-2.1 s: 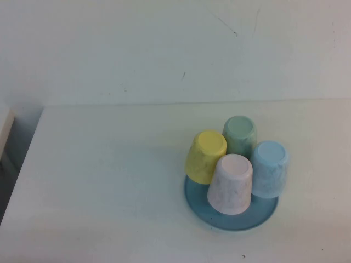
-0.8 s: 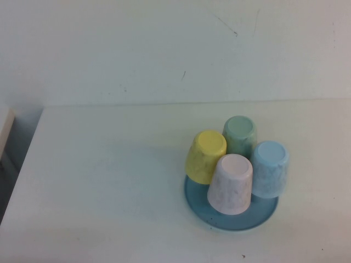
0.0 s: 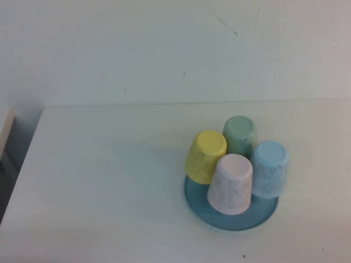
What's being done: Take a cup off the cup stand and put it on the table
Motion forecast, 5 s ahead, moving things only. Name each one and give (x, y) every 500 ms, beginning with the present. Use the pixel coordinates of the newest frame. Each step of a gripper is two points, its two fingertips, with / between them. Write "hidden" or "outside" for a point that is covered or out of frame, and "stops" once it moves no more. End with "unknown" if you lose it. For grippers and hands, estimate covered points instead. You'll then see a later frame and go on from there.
light blue cup: (269, 169) (269, 169) (269, 169) (269, 169) (269, 169) (269, 150) (281, 138) (303, 173) (304, 175) (289, 156) (273, 156)
robot's right gripper: outside outside outside (285, 159)/(297, 133) (266, 172)/(277, 149) (264, 172)/(275, 151) (284, 106)/(303, 80) (308, 187)/(329, 178) (313, 171)/(320, 181) (316, 133)/(313, 160) (276, 151)/(274, 180)

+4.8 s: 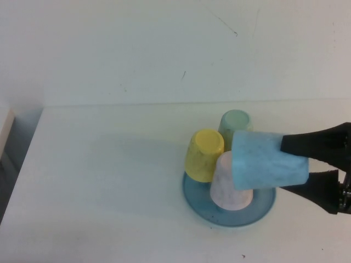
light blue cup: (269, 160) (280, 150) (285, 146) (288, 143) (283, 146) (275, 152) (278, 148) (280, 146) (280, 142) (260, 137) (176, 177)
robot's left gripper: outside (10, 251)/(10, 251) (76, 254)/(76, 254) (135, 217)/(136, 218) (211, 169)/(221, 190) (246, 157)/(255, 173) (278, 160)/(284, 172) (284, 169)/(285, 171) (283, 168)/(284, 170) (272, 159)/(272, 160) (188, 202)/(189, 203)
robot's right gripper: (284, 145)/(281, 174) (293, 138)/(290, 167) (302, 133)/(299, 160) (302, 133)/(299, 159) (302, 134)/(299, 159) (288, 145)/(286, 165) (289, 142)/(286, 162) (290, 139)/(286, 158) (290, 140)/(287, 151) (297, 138)/(296, 148) (299, 135)/(298, 149)

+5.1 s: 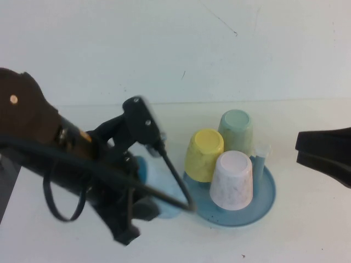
light blue cup: (156, 187) (99, 218) (114, 213) (128, 209) (134, 211) stops
robot's left gripper: (160, 211)/(160, 212) (112, 238)/(113, 239) (128, 229)/(129, 230) (138, 228)/(139, 230) (151, 192)/(162, 207) (164, 149)/(165, 149) (126, 167)/(127, 167) (107, 227)/(107, 227) outside outside outside
robot's right gripper: (297, 141)/(297, 154) (293, 166)/(296, 171) (293, 172)/(296, 176) (293, 173)/(296, 176) (293, 177)/(296, 179) (294, 184)/(296, 185) (341, 136)/(341, 136) outside outside outside outside

